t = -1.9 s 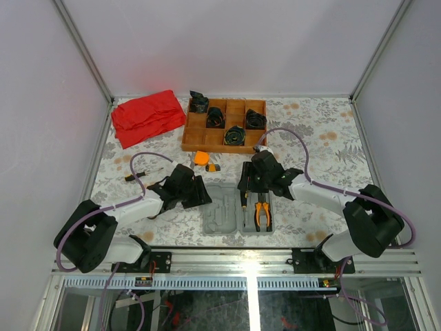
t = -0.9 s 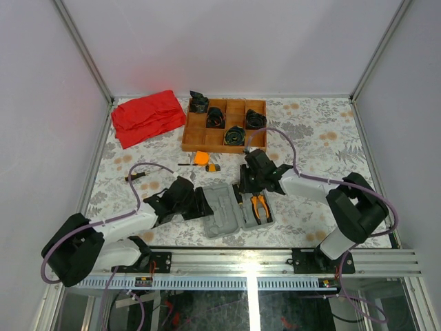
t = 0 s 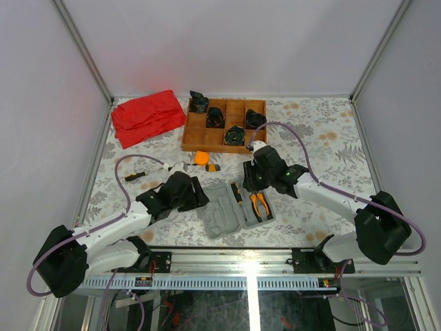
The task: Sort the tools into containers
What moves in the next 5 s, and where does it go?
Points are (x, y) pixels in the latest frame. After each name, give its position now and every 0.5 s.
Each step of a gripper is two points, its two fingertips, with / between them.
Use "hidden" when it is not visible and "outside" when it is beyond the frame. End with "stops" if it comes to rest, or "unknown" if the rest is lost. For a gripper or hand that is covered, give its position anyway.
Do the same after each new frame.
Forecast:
robot's right gripper: (243, 185)/(250, 183) (242, 195)/(245, 194) (241, 198)/(242, 197) (238, 198)/(240, 197) (238, 198)/(239, 198) (236, 199)/(238, 198) (235, 202)/(236, 202) (233, 200)/(235, 200) (235, 198)/(239, 196) (236, 202)/(239, 201) (236, 201)/(237, 200)

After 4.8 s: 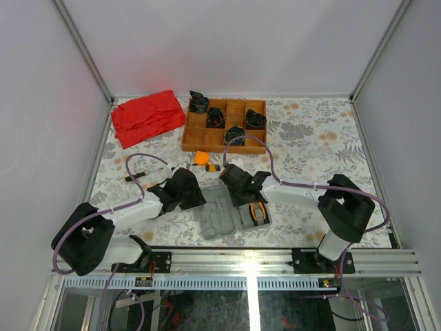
robot's left gripper: (197, 203)/(205, 201) (197, 203)/(205, 201) (195, 202)/(206, 199) (176, 184)/(192, 176) (139, 180)/(153, 161) (124, 185)/(134, 164) (132, 186)/(141, 166) (135, 180)/(141, 167) (146, 172)/(148, 167) (155, 173)/(156, 169) (160, 174)/(167, 165)
robot's right gripper: (236, 201)/(238, 200) (236, 202)/(237, 202) (235, 202)/(237, 201) (235, 194)/(242, 191) (243, 203)/(250, 201) (244, 204)/(251, 201) (247, 207)/(255, 204) (248, 206)/(256, 203) (248, 204)/(256, 201) (251, 195)/(259, 194) (247, 194)/(256, 192)

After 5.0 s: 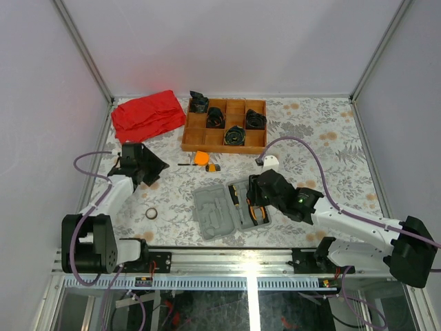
black and yellow screwdriver: hidden hidden (142, 170) (142, 170) (142, 170) (152, 161) (191, 169) (229, 192) (236, 197) (240, 186) (242, 180)
robot's left gripper: (158, 174)/(166, 164) (131, 171)/(140, 152) (126, 177)/(134, 160) (124, 180)/(131, 165) (127, 176)/(130, 170) (127, 152)/(129, 146) (194, 163)/(199, 160) (226, 183)/(231, 182) (230, 183)/(234, 183) (222, 177)/(235, 177) (205, 166)/(225, 166)
robot's right gripper: (247, 194)/(256, 192) (250, 197)/(260, 195) (253, 197)/(263, 195) (255, 197)/(265, 196) (256, 197)/(267, 195) (262, 194)/(274, 192) (250, 190)/(264, 186) (234, 196)/(246, 190) (231, 198)/(236, 195) (237, 192)/(240, 190) (240, 183)/(243, 181)

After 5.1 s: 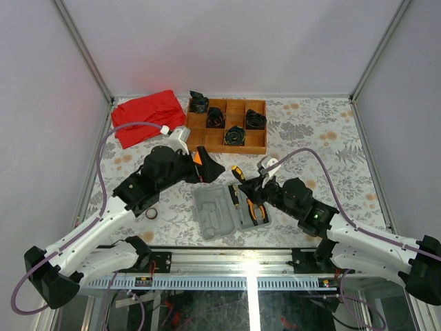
black and yellow screwdriver: (243, 179) (240, 196) (241, 197) (242, 197) (242, 197) (240, 194) (228, 181) (225, 176) (226, 176) (228, 176) (231, 177)
robot's left gripper: (204, 166)/(224, 167) (203, 169)/(223, 171) (213, 178)/(230, 183) (225, 193)/(240, 200) (235, 205)/(238, 207) (233, 202)/(237, 204) (220, 193)/(225, 195) (218, 190)/(222, 191) (222, 188)/(225, 189) (224, 190)/(228, 191) (224, 191)/(231, 193)
robot's right gripper: (239, 185)/(242, 182) (238, 196)/(239, 192) (245, 200)/(245, 196) (243, 196)/(242, 193) (242, 193)/(241, 189) (245, 198)/(242, 182) (241, 200)/(249, 176) (233, 181)/(245, 172) (227, 171)/(235, 174) (223, 171)/(225, 172) (225, 171)/(227, 172)

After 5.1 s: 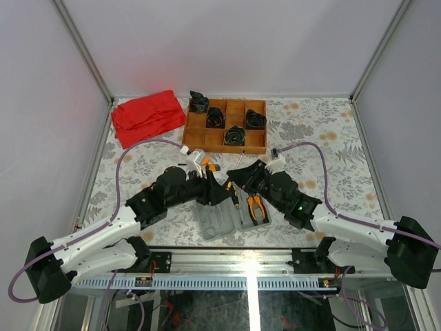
black and yellow screwdriver: (232, 177) (240, 184) (241, 185) (242, 185) (243, 186) (230, 199) (224, 199) (221, 197) (218, 195) stops
robot's left gripper: (224, 191)/(232, 193) (224, 191)/(232, 193) (224, 191)/(232, 193) (224, 190)/(232, 192) (219, 187)/(231, 190) (217, 183)/(229, 185) (222, 184)/(226, 184) (223, 183)/(223, 183) (216, 179)/(217, 178) stops
robot's right gripper: (229, 171)/(231, 172) (238, 177)/(241, 178) (238, 177)/(240, 178) (237, 179)/(240, 179) (238, 181)/(241, 180) (224, 195)/(227, 193) (216, 195)/(218, 193) (216, 195)/(221, 190) (217, 195)/(225, 189) (214, 198)/(219, 193) (213, 200)/(218, 195)

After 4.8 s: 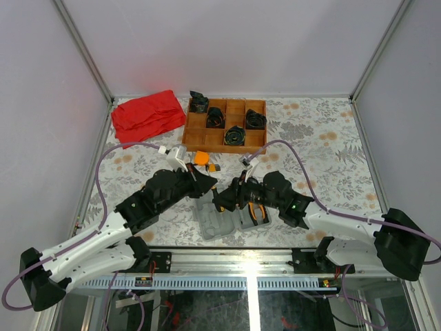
black and yellow screwdriver: (216, 194) (218, 193) (229, 187) (239, 185) (244, 192) (246, 198) (248, 205) (248, 206) stops
robot's left gripper: (216, 179)/(216, 179) (215, 179)/(216, 179) (205, 178)/(217, 177) (194, 177)/(207, 173) (193, 185)/(207, 181) (193, 194)/(206, 190) (191, 197)/(205, 194) (192, 197)/(205, 194) (192, 198)/(206, 194) stops
robot's right gripper: (213, 199)/(219, 194) (213, 198)/(217, 196) (226, 191)/(231, 189) (238, 193)/(243, 192) (241, 198)/(247, 198) (244, 203)/(250, 202) (243, 205)/(249, 205) (244, 209)/(250, 209) (243, 211)/(249, 211) (243, 212)/(251, 212) (245, 207)/(255, 206)

